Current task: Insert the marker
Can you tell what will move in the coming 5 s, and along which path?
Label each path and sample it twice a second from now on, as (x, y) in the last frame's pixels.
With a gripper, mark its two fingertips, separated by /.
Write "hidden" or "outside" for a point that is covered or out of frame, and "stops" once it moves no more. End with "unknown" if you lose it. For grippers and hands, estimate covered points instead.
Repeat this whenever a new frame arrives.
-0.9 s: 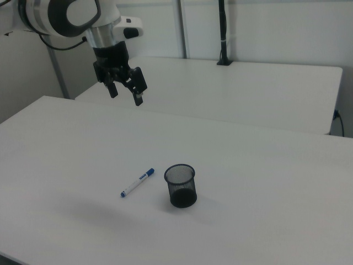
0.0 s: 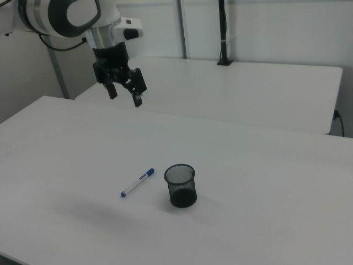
blue and white marker: (138, 183) (138, 183) (138, 183) (138, 183) (138, 183) (139, 183) (148, 168) (160, 151) (170, 136) (178, 149) (186, 163)
gripper: (139, 105)/(116, 98) (147, 128)/(122, 125) (155, 150)/(133, 146) (160, 167)/(143, 162) (160, 176)/(148, 170) (155, 177)/(150, 175) (155, 151)/(152, 149) (159, 114)/(156, 113) (184, 121)/(180, 120) (194, 136)/(190, 135) (197, 150)/(193, 149)

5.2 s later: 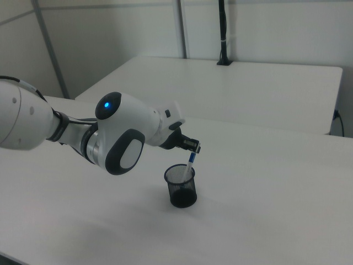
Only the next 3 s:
blue and white marker: (189, 167) (188, 161) (188, 159) (186, 172) (184, 181) stops
gripper: (198, 150)/(194, 149) (201, 143)/(197, 141) (199, 141)/(193, 139) (203, 143)/(182, 135) (198, 134)/(178, 123) (159, 109)/(140, 99) (141, 107)/(120, 99)

